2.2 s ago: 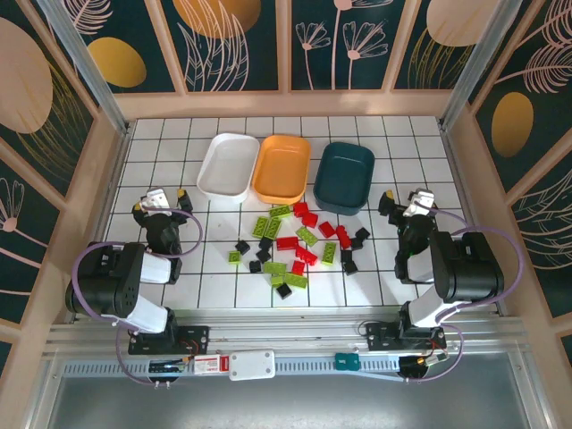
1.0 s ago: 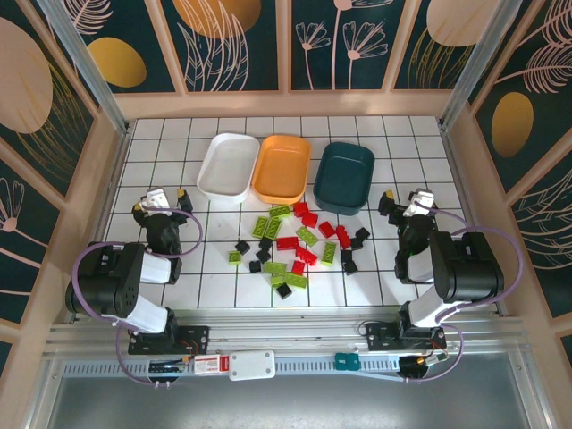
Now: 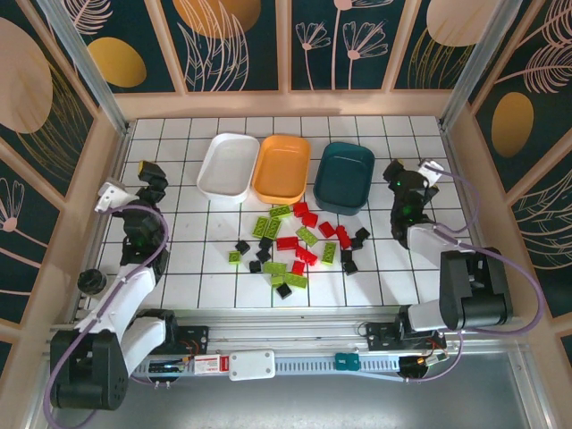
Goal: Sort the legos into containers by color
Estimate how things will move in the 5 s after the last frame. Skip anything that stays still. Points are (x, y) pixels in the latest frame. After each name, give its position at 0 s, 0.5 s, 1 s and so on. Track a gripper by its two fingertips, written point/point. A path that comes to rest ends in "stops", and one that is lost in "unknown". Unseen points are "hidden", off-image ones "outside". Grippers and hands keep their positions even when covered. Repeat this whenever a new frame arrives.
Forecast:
white container: (228, 167) (228, 167) (228, 168) (228, 170) (228, 175) (228, 183) stops
robot's left gripper: (122, 188)/(142, 163) (206, 158)/(227, 148) (233, 163)/(251, 157) (249, 182)/(265, 176) (254, 196)/(268, 188) (241, 181)/(263, 170) (213, 201)/(237, 191) (207, 220)/(231, 209) (208, 221)/(232, 210) (209, 222)/(233, 211) (205, 219)/(230, 208)
robot's right gripper: (401, 164)/(425, 181) (339, 159)/(362, 167) (312, 177)/(334, 182) (305, 180)/(323, 182) (296, 192)/(312, 192) (299, 181)/(324, 180) (323, 233)/(349, 234) (339, 256)/(360, 259) (337, 266)/(353, 268) (342, 267)/(351, 268) (328, 204)/(337, 205)

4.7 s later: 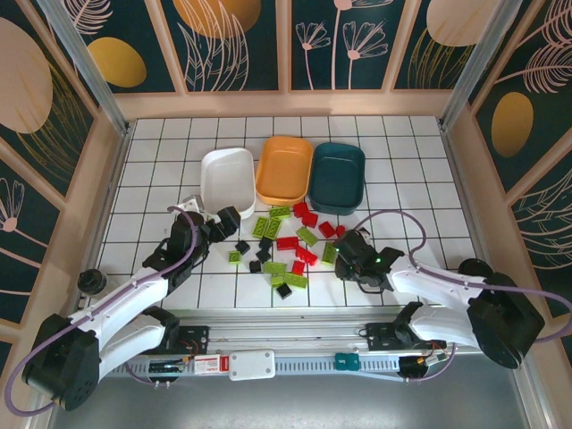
small green lego brick: (234, 257) (234, 257) (234, 257) hidden hidden hidden hidden (294, 174) stops
robot's left gripper: (208, 222)/(233, 211) (205, 220)/(230, 208) (209, 230)/(233, 221) (222, 256)/(243, 253) (224, 259)/(239, 257) (234, 242)/(241, 241) (278, 167)/(286, 166) (280, 164)/(298, 161) (276, 181)/(301, 180) (279, 248)/(302, 254) (285, 261)/(305, 268)
robot's right gripper: (342, 267)/(350, 267) (331, 187)/(340, 188) (322, 174)/(342, 177) (324, 196)/(345, 198) (327, 195)/(348, 198) (331, 204)/(352, 207) (335, 216)/(356, 220) (340, 222)/(361, 227) (337, 226)/(358, 230) (338, 236)/(359, 240) (339, 236)/(359, 241)

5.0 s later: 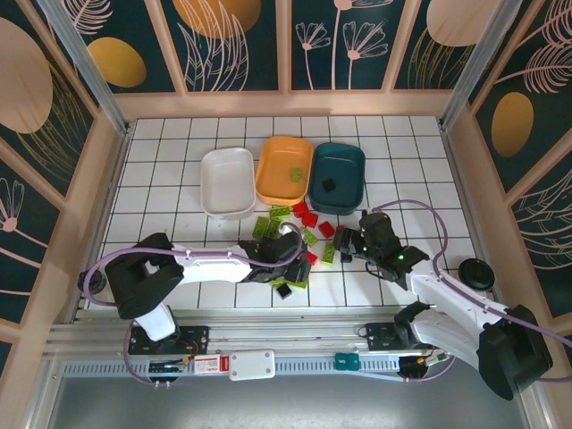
robot's left gripper: (287, 261)/(304, 268) (289, 250)/(298, 252) (223, 188)/(231, 184) (219, 176)/(239, 165) (209, 203)/(235, 192) (201, 211)/(228, 200) (202, 212)/(228, 201) (206, 217)/(232, 207) (206, 220)/(232, 210) stops
robot's right gripper: (339, 236)/(359, 241) (339, 236)/(360, 241) (339, 238)/(360, 243) (321, 254)/(342, 254) (278, 287)/(295, 277) (276, 295)/(289, 285) (279, 289)/(287, 283) (298, 238)/(306, 236) (296, 283)/(306, 278) (284, 287)/(302, 276) (292, 292)/(304, 283)

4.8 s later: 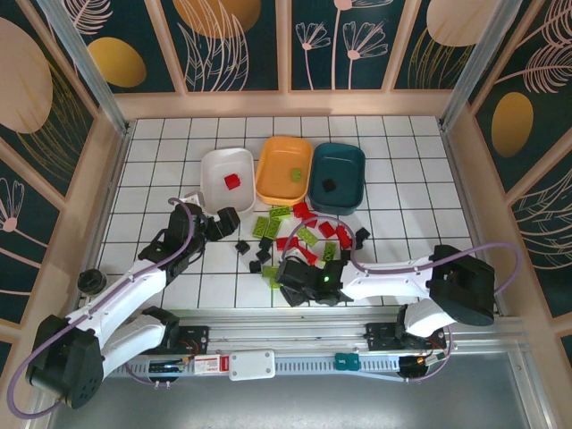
small green lego brick: (275, 282) (275, 282) (275, 282) (275, 282) (275, 282) hidden hidden hidden hidden (292, 181) (292, 181)
robot's left gripper: (206, 223)/(232, 213) (206, 223)/(232, 213) (207, 224)/(234, 215) (211, 227)/(237, 218) (235, 243)/(261, 242) (265, 276)/(289, 285) (271, 278)/(282, 282) (272, 244)/(281, 246) (272, 169)/(281, 167) (274, 166)/(297, 164) (259, 178)/(287, 175)
robot's right gripper: (289, 290)/(306, 279) (292, 295)/(303, 287) (299, 246)/(308, 243) (332, 181)/(340, 182) (324, 177)/(344, 179) (324, 201)/(346, 202) (329, 201)/(351, 202) (334, 205)/(356, 207) (333, 224)/(355, 226) (328, 236)/(350, 237) (315, 262)/(337, 259)

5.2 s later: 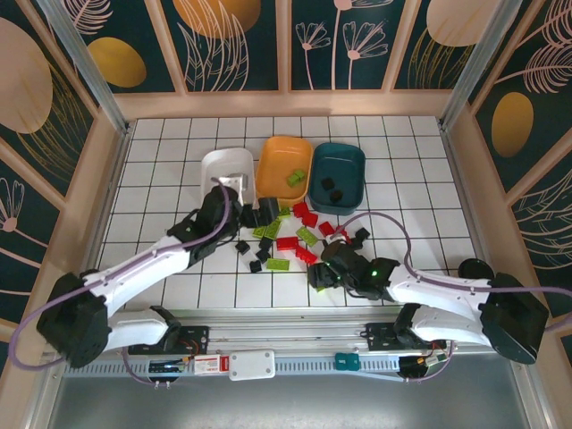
long green lego brick: (317, 280) hidden hidden hidden hidden (277, 189) stops
robot's left gripper: (247, 203)/(275, 201) (226, 219)/(254, 214) (222, 220)/(251, 215) (213, 225)/(242, 219) (220, 234)/(247, 230) (228, 248)/(251, 246) (229, 247)/(248, 246) (230, 245)/(249, 245) (235, 238)/(248, 238) (245, 219)/(255, 219) (262, 202)/(270, 202)
robot's right gripper: (313, 272)/(335, 268) (308, 284)/(329, 276) (309, 282)/(317, 278) (284, 208)/(292, 205) (278, 175)/(293, 173) (281, 179)/(301, 176) (294, 191)/(315, 188) (301, 206)/(322, 203) (305, 210)/(326, 208) (313, 208)/(335, 206) (320, 213)/(342, 213)

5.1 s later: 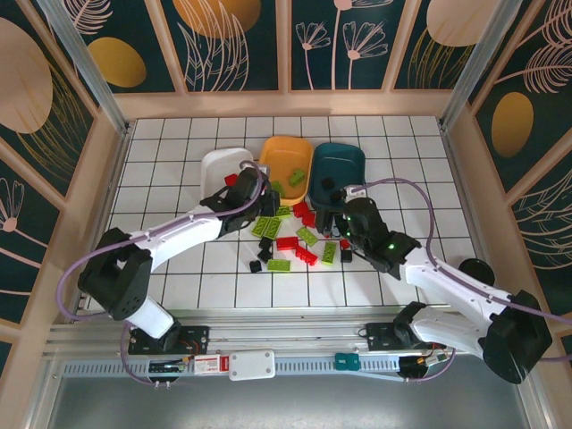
long red lego brick: (306, 256) (306, 256) (306, 256) hidden hidden (303, 257) (256, 201) (231, 201) (220, 202) stops
robot's left gripper: (267, 198)/(274, 198) (311, 170)/(317, 170) (312, 149)/(341, 149) (256, 199)/(284, 200) (228, 220)/(257, 219) (223, 221)/(252, 218) (205, 230)/(235, 223) (206, 242)/(235, 235) (234, 257)/(259, 257) (244, 262)/(264, 263) (252, 259)/(261, 260)
robot's right gripper: (320, 214)/(342, 214) (325, 219)/(347, 219) (332, 230)/(355, 232) (310, 256)/(329, 251) (299, 258)/(310, 254) (300, 264)/(306, 261) (252, 209)/(259, 206) (220, 184)/(234, 180) (245, 188)/(263, 183) (275, 207)/(294, 202) (292, 209)/(311, 205)

